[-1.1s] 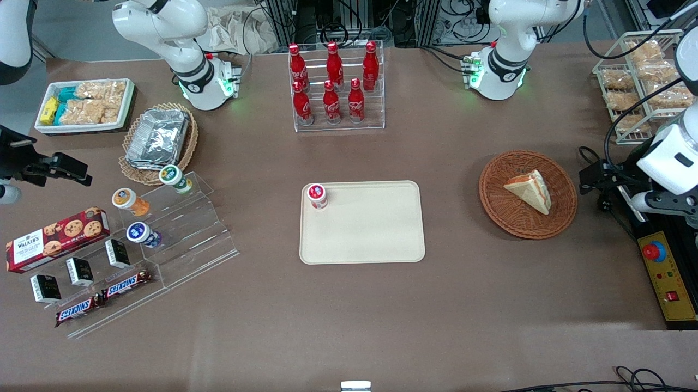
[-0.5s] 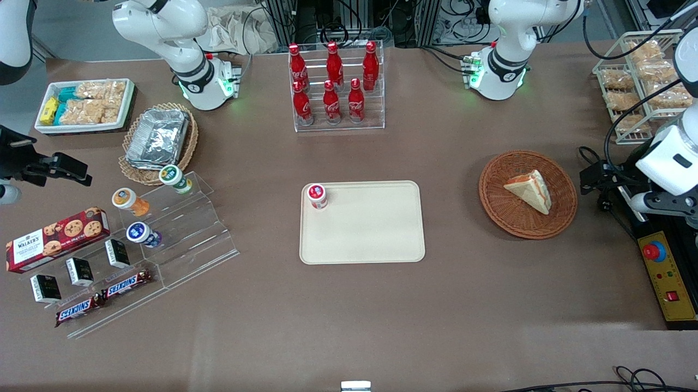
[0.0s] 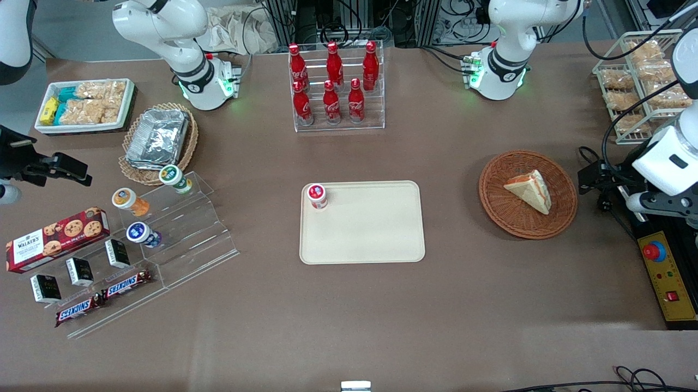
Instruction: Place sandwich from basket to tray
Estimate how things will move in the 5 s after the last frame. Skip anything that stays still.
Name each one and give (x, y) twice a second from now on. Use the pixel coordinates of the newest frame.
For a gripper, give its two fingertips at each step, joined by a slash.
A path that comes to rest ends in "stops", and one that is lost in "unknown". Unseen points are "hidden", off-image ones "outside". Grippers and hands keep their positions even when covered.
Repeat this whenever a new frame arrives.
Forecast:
triangular sandwich: (530, 191) (530, 191) (530, 191) (530, 191) (530, 191) (530, 191) (529, 192) (529, 193) (534, 195) (549, 194) (536, 200)
gripper: (580, 191)/(626, 195) (577, 178)/(621, 178) (567, 167)/(608, 165) (561, 165)/(595, 158) (549, 176)/(575, 160) (537, 197)/(553, 175) (525, 200)/(538, 176) (521, 201)/(532, 180) (527, 198)/(532, 188) (550, 197)/(556, 186) (527, 202)/(536, 192)

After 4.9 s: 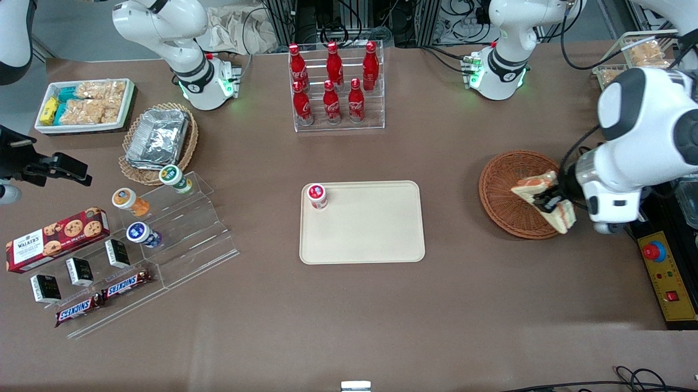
triangular sandwich: (546, 199) (481, 210) (434, 227) (417, 230) (411, 230) stops
gripper: (537, 202)/(546, 191) (467, 207)/(478, 200) (422, 222)/(435, 218) (406, 222)/(418, 221) (397, 221)/(409, 220) (400, 223)/(414, 222) (396, 226)/(423, 224) (404, 228)/(436, 225) (427, 229)/(464, 224) (478, 233)/(517, 228) (574, 219)/(617, 216)

